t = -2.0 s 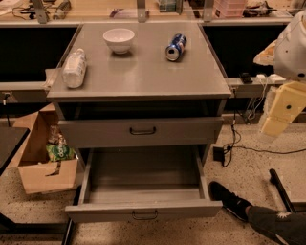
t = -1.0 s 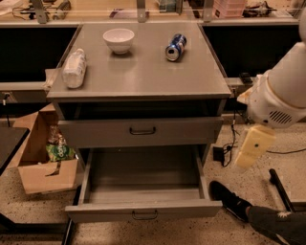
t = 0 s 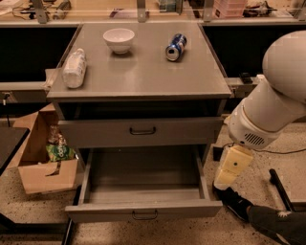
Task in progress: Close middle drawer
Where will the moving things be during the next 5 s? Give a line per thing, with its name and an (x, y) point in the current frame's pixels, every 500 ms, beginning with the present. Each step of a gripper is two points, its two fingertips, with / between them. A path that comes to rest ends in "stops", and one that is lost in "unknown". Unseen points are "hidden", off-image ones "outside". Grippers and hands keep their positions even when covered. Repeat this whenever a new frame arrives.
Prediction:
gray drawer with black handle: (144, 185) (144, 185) (144, 185) (144, 185) (144, 185) (144, 185) (144, 185) (144, 184) (144, 181) (144, 178) (144, 175)
robot gripper: (219, 188)/(217, 177) (206, 201)/(205, 191) (199, 214)/(196, 205) (196, 222)/(192, 214) (195, 221)/(191, 213) (193, 222)/(190, 215) (192, 224)/(188, 217) (190, 218)/(187, 212) (190, 214)/(186, 208) (189, 209)/(186, 204) (190, 205)/(186, 200)

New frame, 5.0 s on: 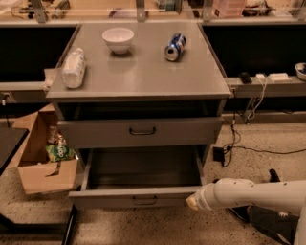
gray drawer with black handle: (144, 175) (144, 173) (144, 173) (144, 172) (144, 170) (144, 169) (143, 166) (143, 164) (143, 162) (143, 161) (143, 159)
robot gripper: (190, 205)/(186, 200) (190, 202)/(186, 197) (188, 204)/(185, 199) (187, 205)/(183, 199) (186, 201)/(183, 196) (186, 198)/(182, 193) (184, 194)/(181, 189) (184, 191)/(181, 186) (184, 188)/(181, 182) (184, 186)/(181, 181) (181, 185)/(178, 180)

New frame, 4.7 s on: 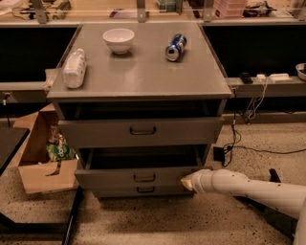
robot gripper: (184, 185)/(181, 179) (180, 185)/(177, 180) (178, 183)/(175, 178) (178, 180)/(176, 175) (179, 180)/(176, 175) (178, 180)/(176, 175) (179, 180)/(176, 174) (179, 179)/(176, 174) (179, 179)/(176, 174) (178, 179)/(175, 174) (177, 178)/(174, 173)

